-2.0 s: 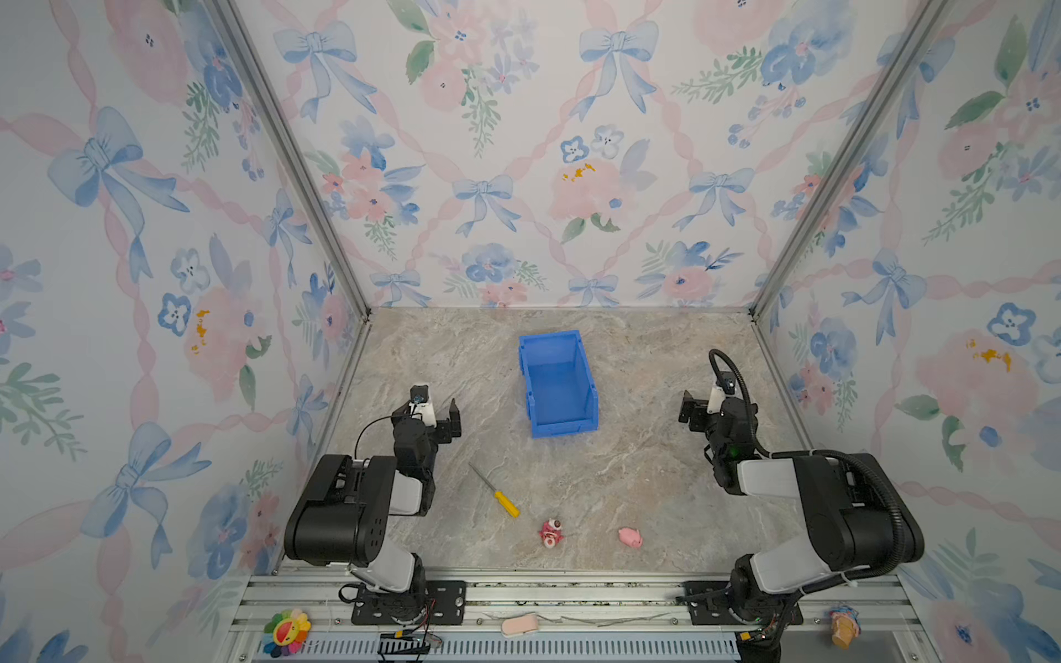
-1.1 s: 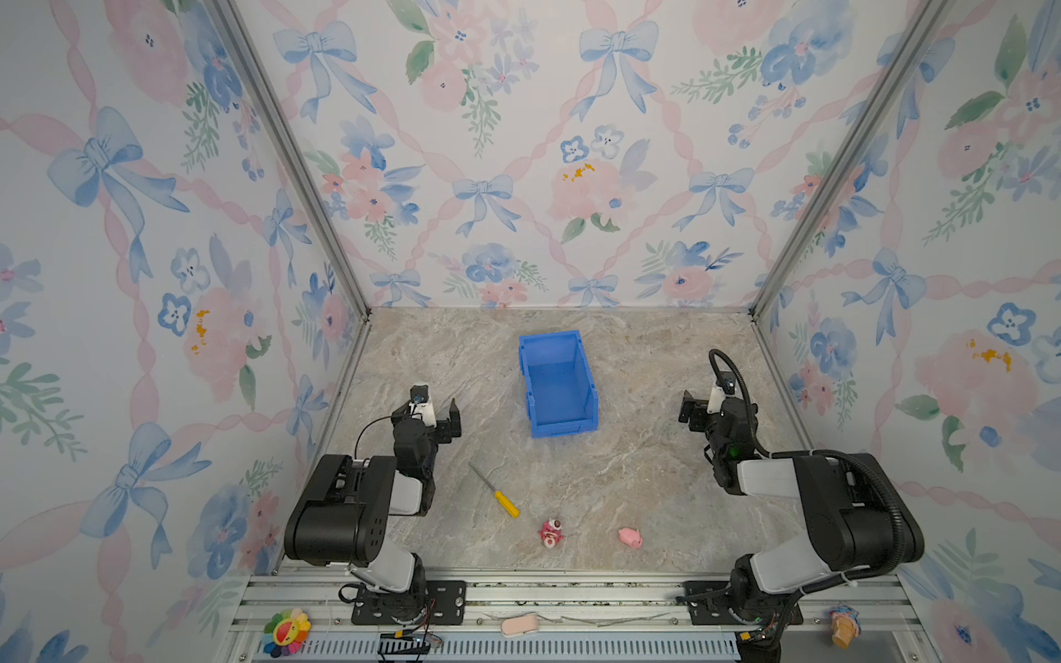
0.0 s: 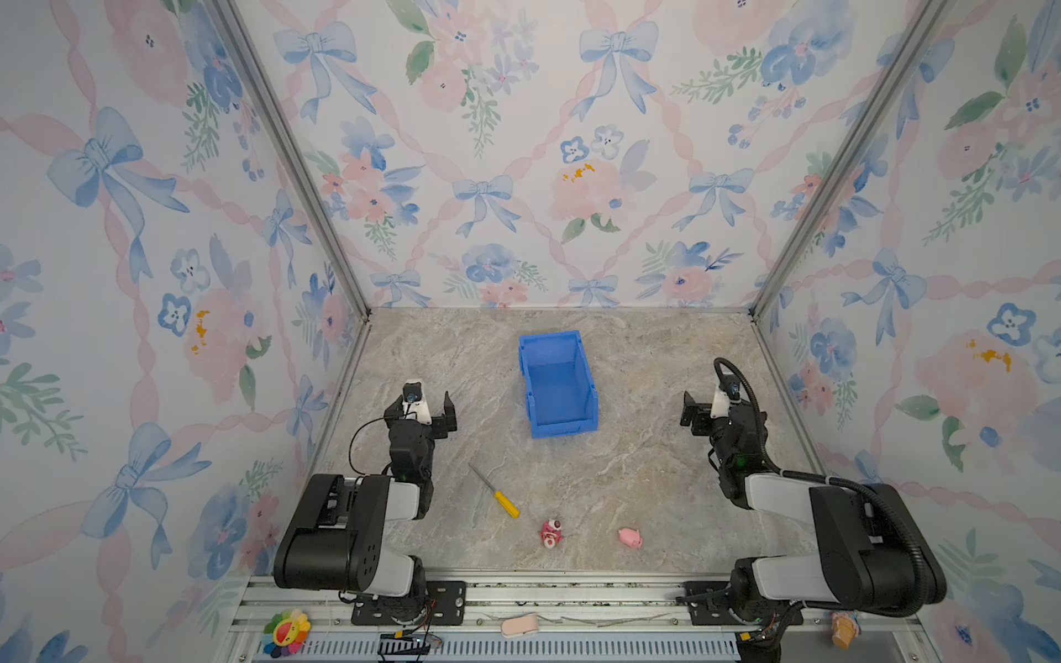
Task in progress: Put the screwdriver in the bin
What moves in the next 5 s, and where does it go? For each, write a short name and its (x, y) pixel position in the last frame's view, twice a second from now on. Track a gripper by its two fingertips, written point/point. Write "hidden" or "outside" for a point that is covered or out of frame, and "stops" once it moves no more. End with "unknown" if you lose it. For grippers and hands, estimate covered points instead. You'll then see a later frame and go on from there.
robot's left gripper: (405, 396)/(447, 394) (396, 406)/(440, 400) (397, 418)/(440, 411) (396, 412)/(440, 402) (419, 420)/(461, 406) (456, 456)/(495, 438) (471, 493)/(512, 476) (474, 509)/(509, 495) (484, 505)/(513, 495) (494, 509)/(509, 503) (497, 509)/(502, 507)
robot's right gripper: (685, 393)/(727, 394) (691, 415)/(736, 413) (716, 429)/(764, 436) (724, 407)/(775, 417) (690, 405)/(740, 406) (669, 410)/(716, 406) (663, 413)/(709, 407) (659, 417)/(705, 409) (663, 421)/(709, 413) stops

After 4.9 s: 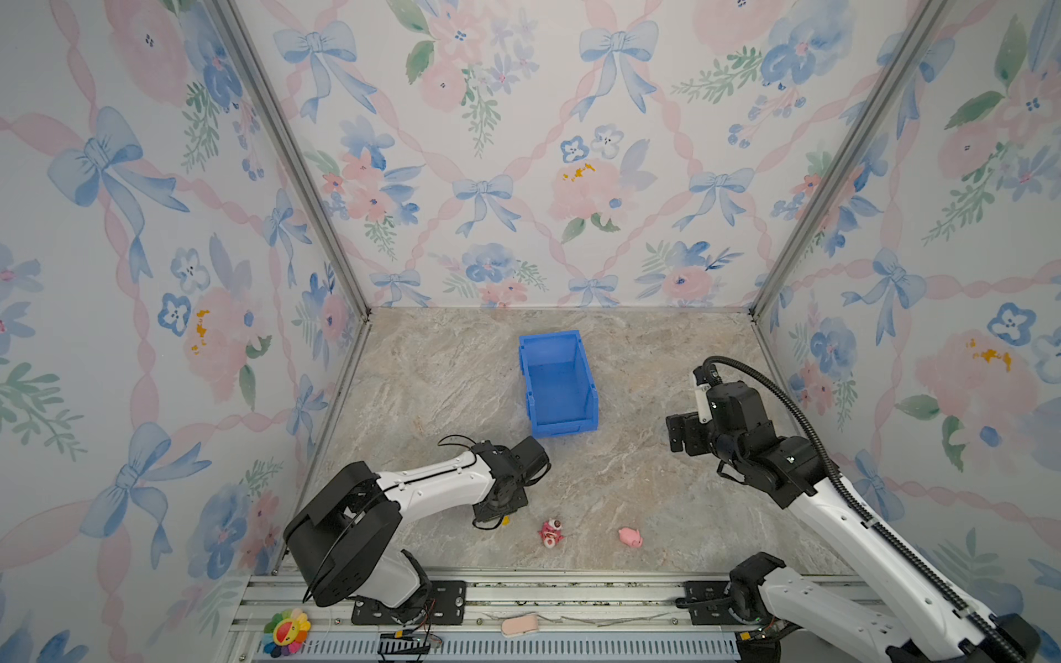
yellow-handled screwdriver: (497, 499) (496, 499) hidden (557, 390) (557, 392) stops
robot's left gripper: (496, 509)/(503, 506) (494, 506)/(499, 504) (524, 441)/(529, 439) (557, 401)/(562, 400) (557, 396)/(561, 396) (556, 408)/(560, 407) (551, 411)/(568, 408) (554, 397)/(577, 393) (479, 402)/(522, 401) (418, 419)/(462, 415) (406, 435)/(449, 432)
robot's right gripper: (669, 420)/(715, 411) (666, 422)/(710, 413) (657, 420)/(700, 415) (668, 412)/(713, 409) (672, 410)/(718, 410) (669, 409)/(715, 408) (682, 402)/(729, 403) (692, 406)/(738, 409) (709, 414)/(755, 423) (735, 435)/(781, 451) (709, 441)/(753, 448)

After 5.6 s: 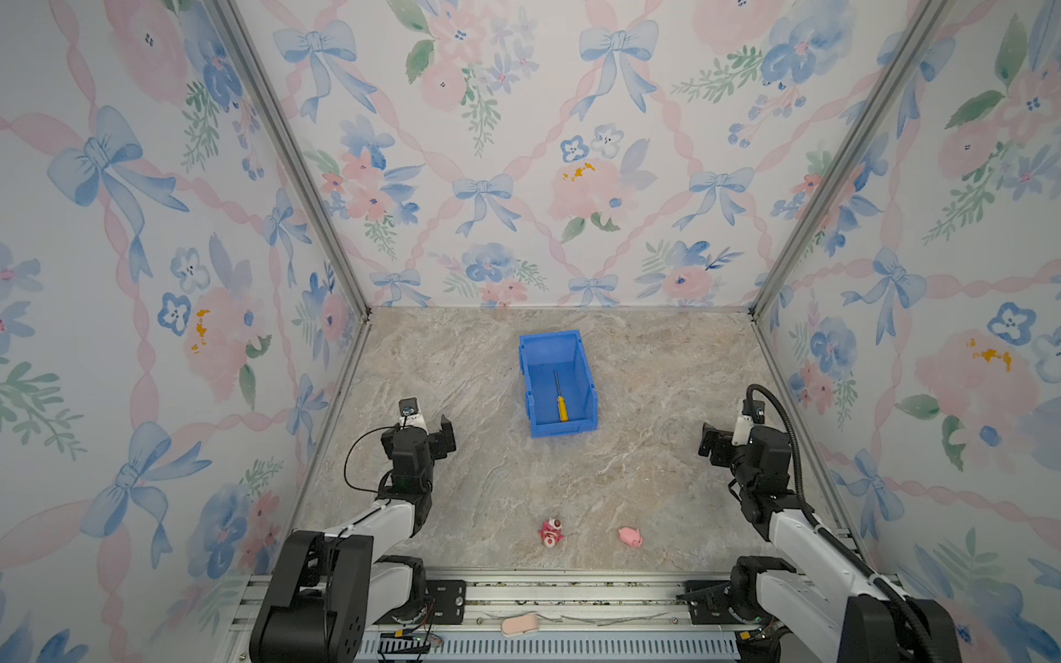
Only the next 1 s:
robot's left gripper: (401, 425)/(443, 418) (402, 407)/(443, 401) (411, 402)/(452, 400)
robot's right gripper: (704, 426)/(747, 432) (698, 402)/(739, 408) (683, 395)/(722, 397)

